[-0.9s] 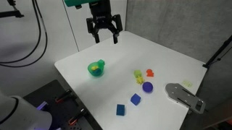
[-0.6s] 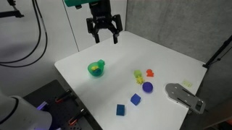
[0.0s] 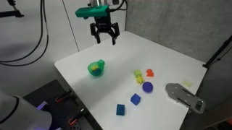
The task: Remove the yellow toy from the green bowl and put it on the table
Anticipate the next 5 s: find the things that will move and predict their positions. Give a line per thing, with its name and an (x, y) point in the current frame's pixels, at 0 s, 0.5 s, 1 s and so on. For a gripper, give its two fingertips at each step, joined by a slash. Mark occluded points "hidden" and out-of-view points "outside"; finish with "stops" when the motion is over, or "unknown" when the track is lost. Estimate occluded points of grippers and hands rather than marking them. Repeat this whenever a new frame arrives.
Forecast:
gripper: (114, 45)/(100, 44) (111, 47)/(100, 46) (104, 56)/(94, 54) (98, 66)/(89, 63) (97, 70)/(89, 67) (97, 68)/(89, 66) (98, 67)/(90, 65) (98, 66)/(90, 65) (99, 68)/(90, 67) (99, 69)/(94, 69) (99, 69)/(95, 69)

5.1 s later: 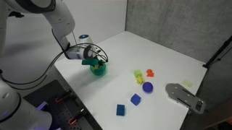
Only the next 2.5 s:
yellow toy: (96, 66) (100, 59) (111, 61) (104, 77) (103, 81) (104, 81)
gripper: (100, 68)/(95, 68) (103, 60)/(99, 60) (114, 62)/(109, 62) (118, 63)/(108, 62) (114, 59)/(103, 57) (112, 55)/(101, 52)

